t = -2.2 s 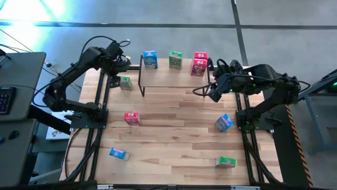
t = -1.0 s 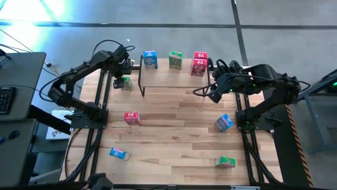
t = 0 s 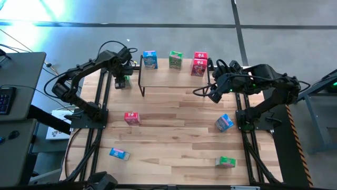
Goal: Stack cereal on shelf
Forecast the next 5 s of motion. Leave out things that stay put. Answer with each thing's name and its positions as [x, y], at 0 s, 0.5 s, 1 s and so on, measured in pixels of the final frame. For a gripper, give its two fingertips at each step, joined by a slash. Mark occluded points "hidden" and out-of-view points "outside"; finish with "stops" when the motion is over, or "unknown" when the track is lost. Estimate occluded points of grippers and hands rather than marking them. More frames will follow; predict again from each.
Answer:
green cereal box: [124, 82] [121, 85] [123, 88] [129, 87] [135, 81] [144, 90] [155, 99] [159, 101] [163, 103] stops
robot's left gripper: [121, 77]/[122, 81] [118, 80]/[119, 83] [115, 84]/[116, 87] [123, 83]/[124, 86] [131, 76]/[131, 80] [141, 85]/[141, 89] [152, 94]/[152, 98] [156, 100]/[156, 104] [160, 100]/[160, 104] [164, 100]/[164, 104] [165, 100]/[164, 104]
robot's right gripper: [208, 84]/[215, 75] [208, 84]/[215, 75] [203, 82]/[210, 74] [202, 82]/[209, 74] [201, 84]/[208, 75] [200, 84]/[206, 75] [193, 96]/[197, 86] [179, 104]/[182, 94] [169, 106]/[170, 95] [167, 103]/[169, 93] [166, 105]/[168, 96]

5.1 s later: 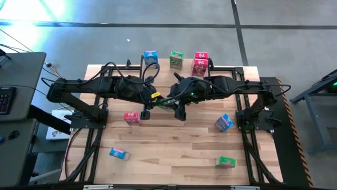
green cereal box: [165, 104] [165, 104] [165, 104] [166, 102] [169, 93] [177, 78] [182, 71] [181, 71] [179, 72] stops
robot's left gripper: [165, 100]/[164, 104] [165, 100]/[165, 104] [165, 98]/[165, 105] [165, 94]/[165, 104] [158, 77]/[161, 87] [154, 67]/[158, 77] [152, 61]/[156, 70] stops
robot's right gripper: [167, 105]/[168, 97] [167, 104]/[168, 98] [167, 104]/[168, 98] [168, 103]/[169, 98] [171, 94]/[172, 89] [178, 78]/[178, 73] [186, 69]/[185, 64] [182, 70]/[182, 65] [180, 70]/[180, 66] [180, 71]/[180, 67] [177, 72]/[178, 67]

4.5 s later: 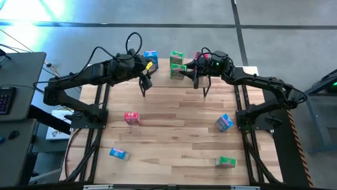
robot's right gripper: [180, 71]/[180, 67] [177, 71]/[178, 67] [176, 71]/[177, 67] [175, 73]/[176, 68] [174, 74]/[176, 69] [174, 74]/[176, 69] [173, 73]/[176, 65] [173, 71]/[176, 63] [180, 80]/[185, 72] [183, 83]/[189, 77] [178, 85]/[184, 80]

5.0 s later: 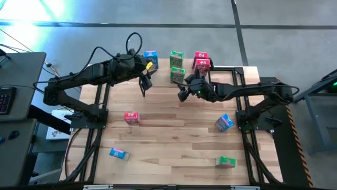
robot's right gripper: [178, 85]/[184, 80] [175, 83]/[182, 78] [175, 89]/[181, 84] [170, 93]/[175, 88] [166, 88]/[172, 84] [168, 84]/[174, 80] [169, 81]/[175, 77] [168, 79]/[174, 76] [167, 86]/[173, 81] [181, 95]/[187, 90] [202, 106]/[207, 101]

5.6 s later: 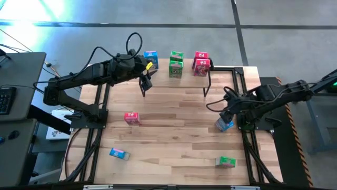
blue cereal box: [224, 123] [224, 123] [224, 123] [224, 123] [224, 123] [222, 124] [216, 122] [206, 117] [196, 118] [186, 118] [177, 118]
robot's left gripper: [152, 61]/[157, 70] [152, 61]/[157, 70] [152, 61]/[157, 70] [152, 61]/[157, 70] [152, 61]/[157, 70] [152, 61]/[157, 70] [152, 61]/[157, 70] [152, 61]/[157, 70] [157, 73]/[160, 82] [158, 89]/[158, 98] [163, 101]/[162, 110]
robot's right gripper: [220, 114]/[225, 109] [223, 121]/[231, 115] [224, 127]/[232, 121] [225, 128]/[232, 123] [226, 127]/[230, 124] [226, 128]/[229, 126] [221, 126]/[225, 123] [210, 121]/[214, 118] [200, 121]/[203, 118] [190, 120]/[192, 115] [183, 119]/[183, 114]

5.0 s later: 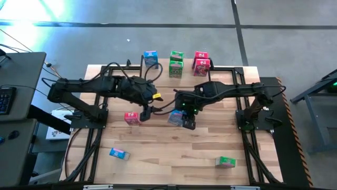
blue cereal box: [177, 118] [177, 118] [177, 118] [175, 118] [173, 117] [171, 118] [170, 118] stops
robot's left gripper: [163, 101]/[162, 110] [168, 108]/[167, 117] [172, 107]/[172, 116] [173, 107]/[173, 116] [173, 108]/[172, 117] [173, 108]/[172, 117] [172, 109]/[171, 118] [172, 110]/[172, 117] [172, 111]/[172, 117] [172, 111]/[171, 117] [170, 104]/[169, 110]
robot's right gripper: [183, 119]/[183, 114] [184, 119]/[184, 114] [184, 120]/[184, 115] [181, 120]/[181, 114] [179, 119]/[180, 114] [178, 121]/[179, 115] [177, 120]/[178, 115] [176, 120]/[177, 115] [176, 120]/[177, 115] [176, 122]/[177, 114] [177, 119]/[178, 110]

